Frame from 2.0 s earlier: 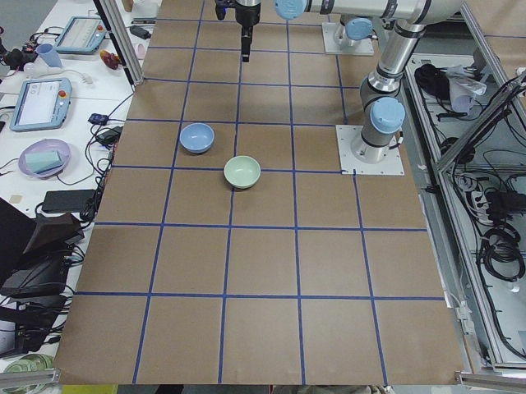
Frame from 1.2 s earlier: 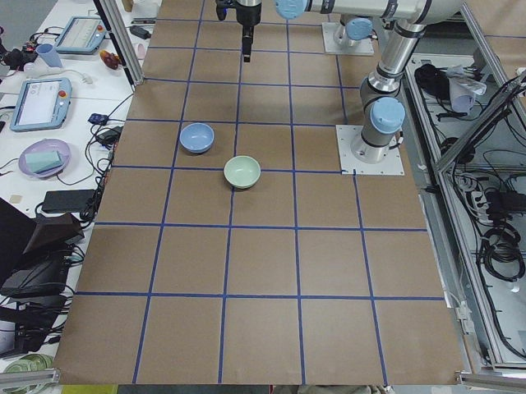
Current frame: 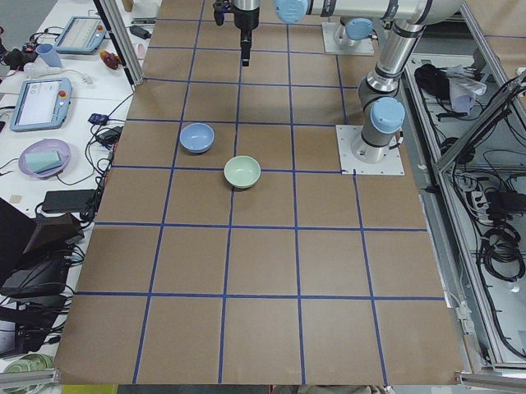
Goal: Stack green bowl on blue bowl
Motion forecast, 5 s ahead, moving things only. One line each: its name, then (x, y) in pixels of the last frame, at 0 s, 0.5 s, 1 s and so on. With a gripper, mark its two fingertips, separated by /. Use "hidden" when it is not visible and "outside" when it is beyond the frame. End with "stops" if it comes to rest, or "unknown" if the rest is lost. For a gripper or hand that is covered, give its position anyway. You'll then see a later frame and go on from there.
robot's left gripper: (245, 68)/(246, 51) (241, 88)/(242, 71) (240, 121)/(242, 101) (237, 152)/(239, 131) (237, 172)/(238, 150) (239, 190)/(239, 168) (243, 194)/(243, 173) (244, 197)/(244, 175) (244, 197)/(244, 178) (244, 194)/(244, 182) (245, 191)/(245, 187)

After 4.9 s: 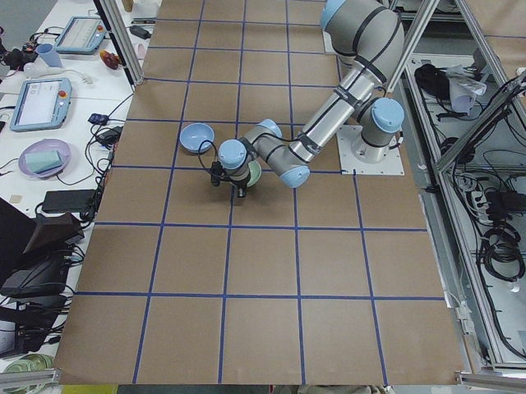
green bowl: (243, 172) (244, 174) (245, 176) (245, 176) (243, 174) (241, 169) (233, 159) (224, 149) (213, 138) (202, 127) (194, 124)
robot's left gripper: (245, 192)/(245, 186) (245, 191)/(245, 188) (246, 193)/(246, 190) (245, 194)/(246, 190) (243, 191)/(243, 188) (241, 187)/(241, 184) (234, 178)/(234, 175) (223, 168)/(223, 165) (213, 150)/(213, 148) (203, 139)/(203, 136) (195, 141)/(195, 138)

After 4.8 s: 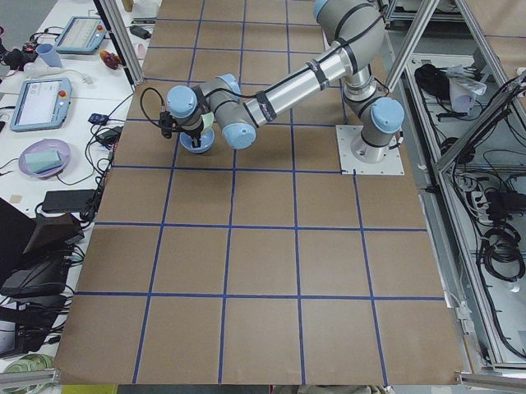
green bowl: (196, 121) (191, 127) (190, 131) (192, 133) (194, 134) stops
robot's left gripper: (199, 139)/(198, 136) (192, 141)/(192, 138) (190, 143)/(189, 140) (191, 143)/(190, 140) (194, 143)/(194, 140) (195, 143)/(195, 140) (197, 146)/(196, 138) (195, 149)/(193, 127) (196, 135)/(195, 114) (206, 109)/(204, 89) (217, 86)/(218, 68)

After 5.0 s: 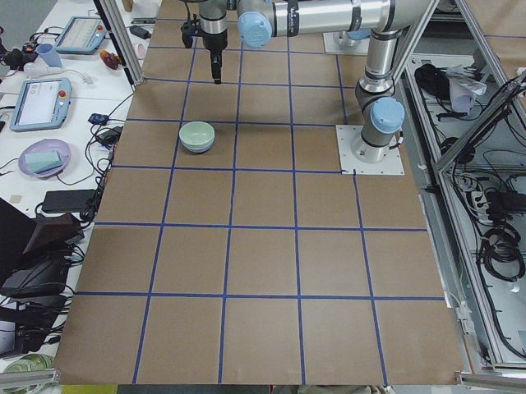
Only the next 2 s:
robot's left gripper: (218, 84)/(219, 66) (233, 69)/(234, 51) (241, 65)/(242, 48) (246, 68)/(246, 51) (246, 69)/(246, 52)

